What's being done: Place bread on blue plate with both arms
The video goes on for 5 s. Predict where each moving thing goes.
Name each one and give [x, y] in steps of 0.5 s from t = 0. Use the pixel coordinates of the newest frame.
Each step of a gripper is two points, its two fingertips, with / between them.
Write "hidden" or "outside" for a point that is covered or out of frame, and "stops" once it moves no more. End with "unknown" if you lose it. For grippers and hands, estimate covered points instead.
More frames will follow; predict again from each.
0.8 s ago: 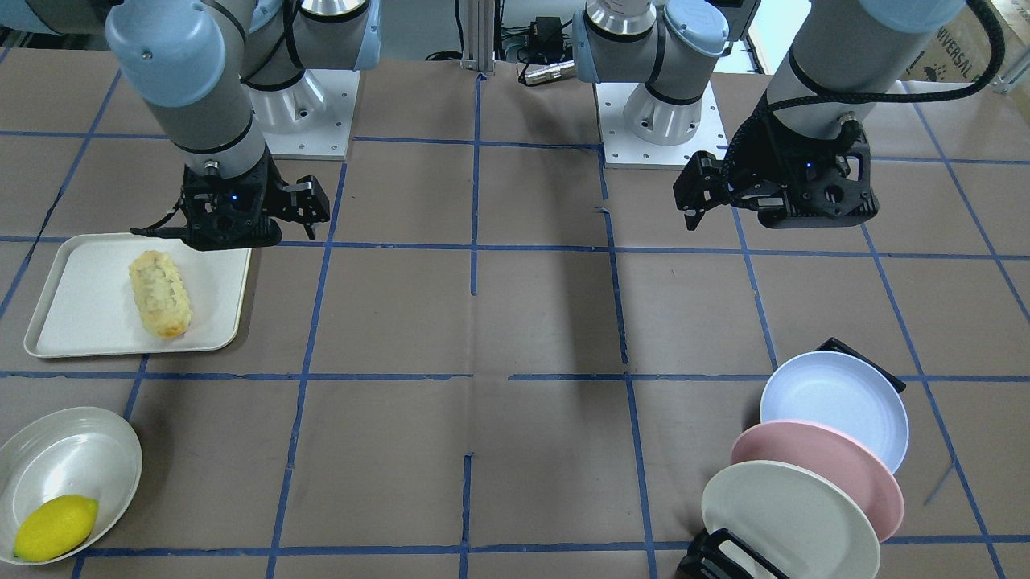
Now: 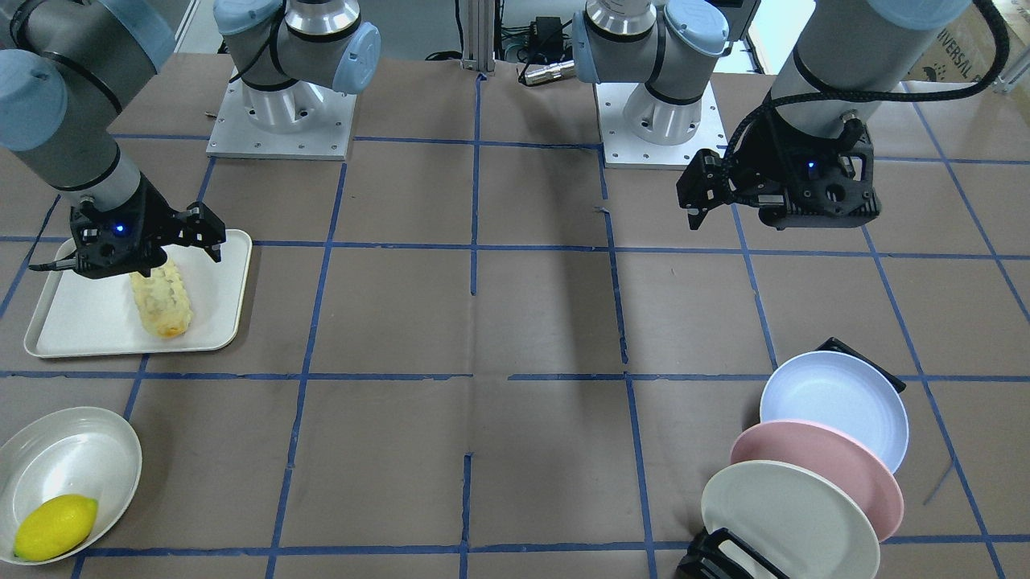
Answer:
yellow bread loaf: [159, 293] [159, 293] [159, 293] [159, 293] [173, 281] [188, 268] [203, 255] [226, 254] [243, 250] [257, 243] [262, 241]
blue plate: [834, 413] [834, 413] [834, 413] [834, 413] [836, 412] [840, 410] [843, 409] [863, 388] [804, 355] [705, 319] [596, 344]
robot's left gripper: [772, 225]/[694, 226] [850, 274]/[773, 270] [976, 349]/[907, 332] [972, 412]/[920, 392] [926, 424]/[883, 408] [905, 421]/[877, 413] [899, 418]/[897, 417] [934, 402]/[931, 401] [918, 349]/[915, 348] [784, 324]/[781, 323] [643, 360]/[639, 359]
robot's right gripper: [218, 259]/[153, 272] [202, 280]/[141, 299] [182, 296]/[125, 319] [179, 301]/[139, 315] [168, 297]/[161, 299] [186, 273]/[181, 274] [202, 266]/[197, 267] [228, 269]/[223, 270] [231, 269]/[226, 269] [255, 261]/[249, 261] [262, 259]/[256, 259]

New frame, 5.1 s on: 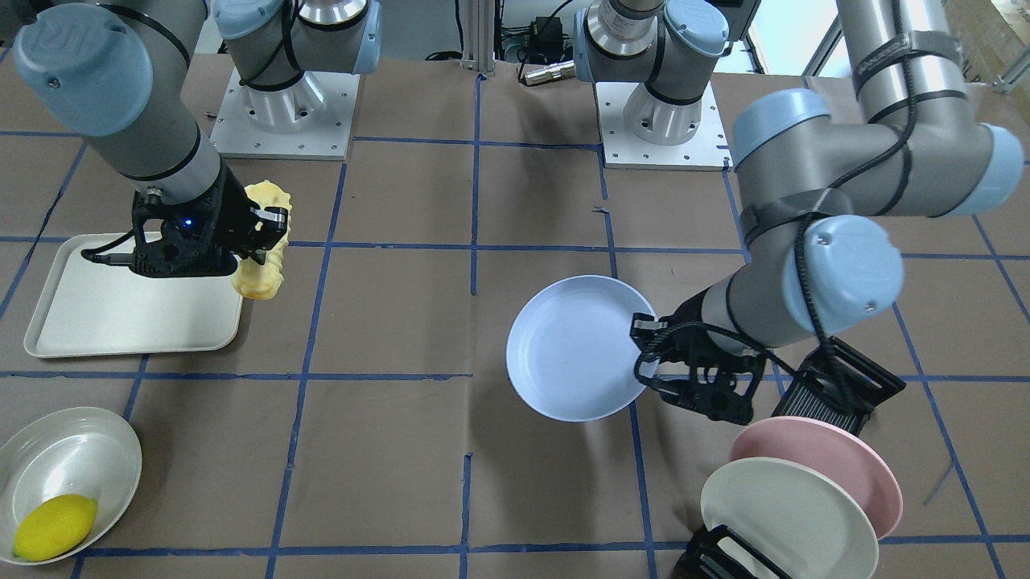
yellow bread loaf: [262, 241] [304, 267] [345, 292] [388, 321] [432, 355] [466, 381] stops
blue plate: [581, 347] [539, 361] [497, 375] [475, 383] stops
robot's left gripper: [627, 366]/[623, 365] [546, 387]/[543, 386] [552, 395]/[527, 387] [654, 360]/[589, 347] [728, 281]/[654, 272] [751, 243]/[673, 234] [762, 240]/[683, 233] [769, 226]/[690, 222] stops
robot's right gripper: [263, 259]/[257, 259] [283, 262]/[277, 262] [349, 308]/[343, 308] [406, 350]/[401, 350] [466, 366]/[461, 367] [485, 374]/[462, 379] [504, 377]/[444, 389] [480, 381]/[417, 398] [455, 377]/[393, 397] [351, 320]/[284, 338] [274, 242]/[200, 254]

